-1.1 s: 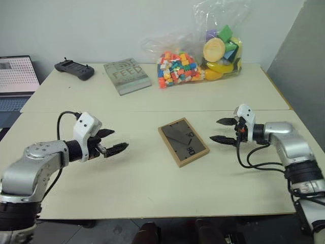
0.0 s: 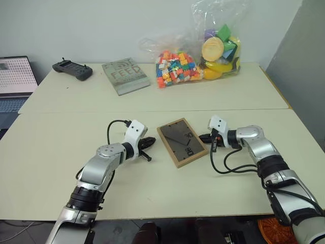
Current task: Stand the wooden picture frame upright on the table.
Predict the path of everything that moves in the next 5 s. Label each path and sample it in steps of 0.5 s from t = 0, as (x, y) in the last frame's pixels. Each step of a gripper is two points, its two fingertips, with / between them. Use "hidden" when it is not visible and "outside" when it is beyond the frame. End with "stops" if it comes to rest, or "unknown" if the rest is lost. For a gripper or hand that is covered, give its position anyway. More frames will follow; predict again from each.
wooden picture frame: (182, 143) (177, 145) (172, 147) (168, 151) (165, 155) (165, 141) (160, 118) (160, 117) (165, 124) (173, 133) (177, 131)
left gripper: (155, 138)/(155, 140) (151, 144)/(151, 145) (145, 152)/(144, 154) (158, 158)/(156, 160) (167, 162)/(165, 165) (163, 154)/(161, 157) (156, 134)/(155, 136) (155, 133)/(154, 135) (158, 140)/(156, 142) (163, 148)/(161, 150) (159, 148)/(160, 151)
right gripper: (199, 136)/(199, 138) (194, 139)/(194, 141) (189, 139)/(189, 141) (183, 141)/(183, 142) (178, 141)/(178, 142) (182, 123)/(181, 127) (174, 99)/(169, 113) (166, 105)/(162, 128) (172, 106)/(172, 131) (176, 101)/(177, 126) (177, 108)/(178, 122)

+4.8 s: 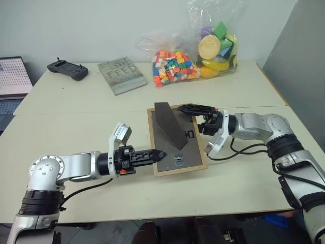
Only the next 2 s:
wooden picture frame: (177, 139) (177, 118) (174, 101) (167, 111) (171, 109)
left gripper: (167, 154)/(164, 157) (147, 140)/(154, 143) (133, 129)/(149, 134) (135, 130)/(155, 141) (131, 129)/(150, 140)
right gripper: (177, 108)/(179, 125) (178, 109)/(178, 118) (176, 111)/(174, 115) (172, 124)/(168, 129) (186, 124)/(177, 137)

